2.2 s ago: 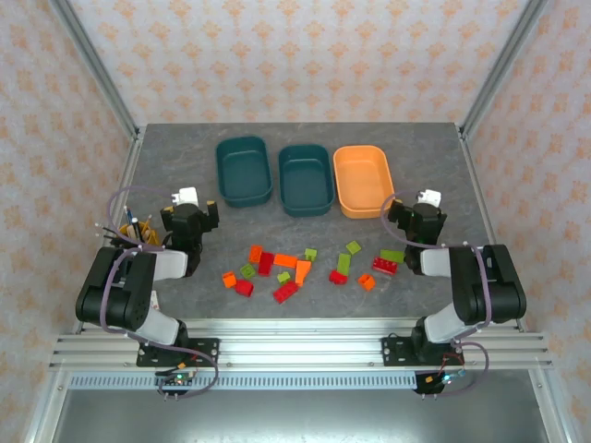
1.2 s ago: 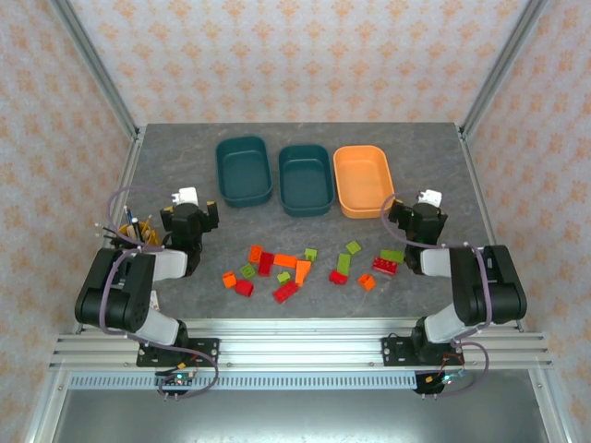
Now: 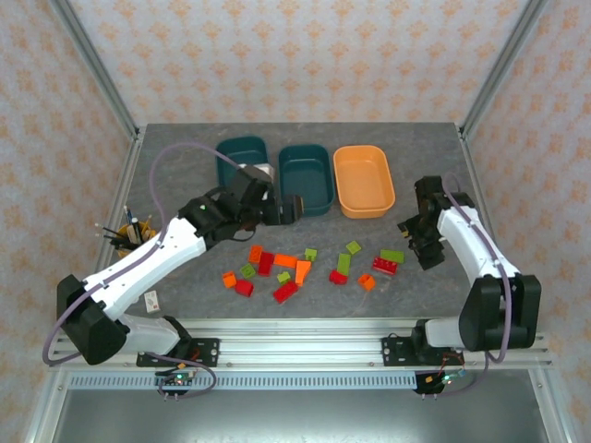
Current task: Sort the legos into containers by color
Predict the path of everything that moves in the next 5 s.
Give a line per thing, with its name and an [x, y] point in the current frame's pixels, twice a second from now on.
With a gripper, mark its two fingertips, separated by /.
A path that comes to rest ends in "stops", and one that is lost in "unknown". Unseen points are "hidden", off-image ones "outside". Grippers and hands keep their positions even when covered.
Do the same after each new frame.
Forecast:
long green lego brick: [392, 256] [392, 256] [392, 255] [391, 253] [387, 218] [372, 191] [364, 190] stops
robot's left gripper: [261, 206]/[295, 204] [275, 218]/[308, 219] [278, 220]/[311, 221] [280, 220]/[312, 221] [283, 213]/[316, 213] [271, 184]/[302, 173] [248, 207]/[280, 194] [217, 276]/[243, 259] [232, 298]/[250, 275] [238, 300]/[249, 285] [239, 289]/[246, 281]
robot's right gripper: [408, 238]/[422, 262] [392, 245]/[401, 268] [390, 246]/[395, 264] [391, 250]/[394, 263] [399, 224]/[402, 233] [367, 178]/[374, 186] [359, 175]/[372, 187] [316, 190]/[336, 195] [311, 248]/[333, 242] [309, 249]/[330, 244] [305, 244]/[327, 238]

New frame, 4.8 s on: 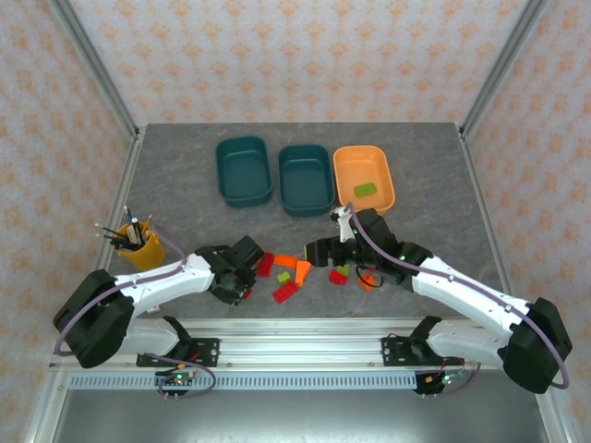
small red lego brick: [243, 291] hidden [242, 200] [247, 188] [247, 184] [247, 184] [247, 184] [247, 184] [247, 184] hidden hidden
small orange lego brick: [367, 281] [367, 281] [367, 281] [367, 281] [367, 281] [367, 281] [367, 282] [367, 283] [367, 283] [344, 250] [322, 217]
robot's left gripper: [240, 296]/[246, 287] [243, 249]/[251, 242] [230, 181]/[239, 176] [236, 190]/[253, 184] [232, 172]/[257, 163] [256, 226]/[284, 223] [259, 233]/[287, 231] [265, 234]/[292, 232] [271, 242]/[297, 240] [262, 214]/[287, 206] [240, 191]/[262, 176]
robot's right gripper: [307, 249]/[329, 244] [303, 211]/[326, 207] [308, 181]/[333, 184] [314, 184]/[341, 189] [346, 221]/[374, 227] [364, 271]/[392, 280] [360, 272]/[379, 290] [359, 274]/[374, 289] [364, 279]/[374, 288] [336, 219]/[347, 226] [302, 183]/[312, 187]

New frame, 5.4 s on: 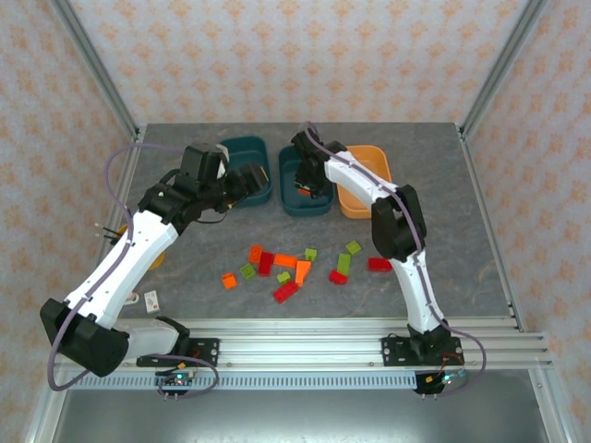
small orange lego brick: [229, 281] [229, 281] [229, 281] [229, 281] [229, 281] [229, 281] [229, 281] [229, 281] [232, 275] [245, 241] [259, 208]
robot's left gripper: [240, 193]/[262, 179] [229, 205]/[252, 190] [226, 242]/[248, 232] [243, 265]/[264, 262] [233, 273]/[249, 264] [218, 274]/[234, 262] [211, 293]/[231, 281] [214, 290]/[233, 280] [221, 283]/[238, 275] [224, 283]/[232, 279] [245, 216]/[253, 213]
robot's right gripper: [304, 186]/[313, 190] [297, 173]/[314, 180] [304, 193]/[323, 195] [322, 249]/[340, 248] [328, 232]/[348, 234] [289, 253]/[309, 247] [286, 240]/[314, 236] [285, 226]/[315, 224] [284, 229]/[313, 227] [285, 228]/[313, 228] [302, 197]/[330, 201]

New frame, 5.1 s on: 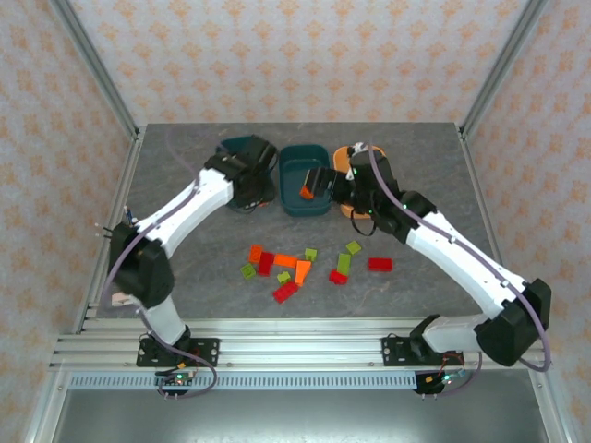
small orange lego brick: [261, 201] [299, 173] [300, 186] [297, 185] [297, 185] [297, 185] [297, 185] [297, 185] hidden hidden [297, 185]
small green lego brick: [353, 247] [353, 247] [353, 247] [353, 247] [353, 247] hidden hidden hidden hidden [359, 178] [360, 177]
robot's left gripper: [256, 200]/[265, 197] [293, 172]/[301, 169] [291, 185]/[306, 181] [285, 161]/[307, 154] [262, 203]/[288, 196] [247, 241]/[273, 235] [247, 240]/[273, 234] [262, 216]/[288, 208] [277, 190]/[303, 180] [269, 199]/[294, 189] [240, 226]/[266, 222]
robot's right gripper: [312, 178]/[341, 185] [337, 162]/[364, 176] [341, 179]/[367, 194] [348, 183]/[373, 196] [352, 216]/[373, 229] [350, 237]/[364, 250] [350, 245]/[358, 253] [357, 190]/[364, 196] [351, 171]/[358, 175] [349, 170]/[364, 177] [319, 168]/[338, 174]

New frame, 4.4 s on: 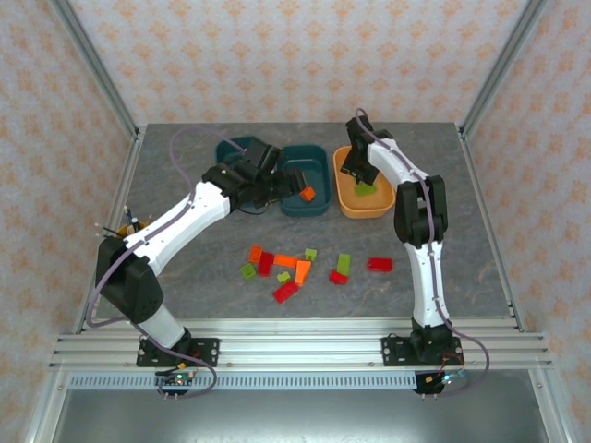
orange lego brick: [255, 254] [255, 254] [255, 254] [255, 254] [257, 243] [286, 186] [288, 198] hidden [288, 202] stops
robot's left gripper: [273, 194]/[299, 184] [242, 218]/[268, 211] [245, 244]/[264, 245] [249, 250]/[261, 251] [252, 237]/[262, 238] [284, 180]/[294, 179] [280, 193]/[299, 192] [248, 177]/[272, 169] [202, 269]/[225, 256] [214, 265]/[236, 253] [225, 258]/[246, 244]
robot's right gripper: [350, 173]/[364, 180] [333, 151]/[351, 158] [298, 237]/[316, 238] [298, 233]/[316, 234] [303, 226]/[322, 227] [329, 178]/[347, 187] [331, 169]/[348, 180] [272, 215]/[292, 210] [291, 247]/[312, 243] [334, 256]/[357, 263] [341, 264]/[354, 268]

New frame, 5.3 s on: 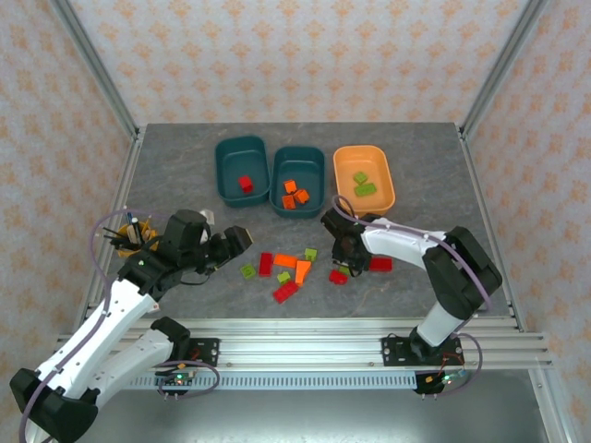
long green lego brick: [344, 264] [357, 219] [366, 196] [369, 202] hidden [369, 202] [369, 202] hidden hidden hidden hidden
long red lego brick: [266, 264] [266, 264] [266, 264] [266, 264] [266, 264] [266, 264] [264, 264] [253, 226] [239, 188] [233, 188] [233, 188]
robot's left gripper: [228, 255]/[249, 240] [248, 219]/[270, 203] [266, 211]/[289, 198] [266, 209]/[290, 198] [249, 242]/[272, 239] [255, 259]/[274, 260] [256, 266]/[270, 268] [258, 245]/[268, 247] [232, 185]/[241, 184] [224, 189]/[241, 187] [216, 171]/[240, 163]
robot's right gripper: [344, 261]/[353, 264] [363, 183]/[372, 186] [367, 192]/[374, 197] [362, 176]/[375, 187] [324, 211]/[342, 216] [326, 245]/[344, 249] [325, 246]/[343, 251] [321, 230]/[338, 235] [296, 183]/[312, 190] [288, 171]/[303, 179] [290, 203]/[310, 201]

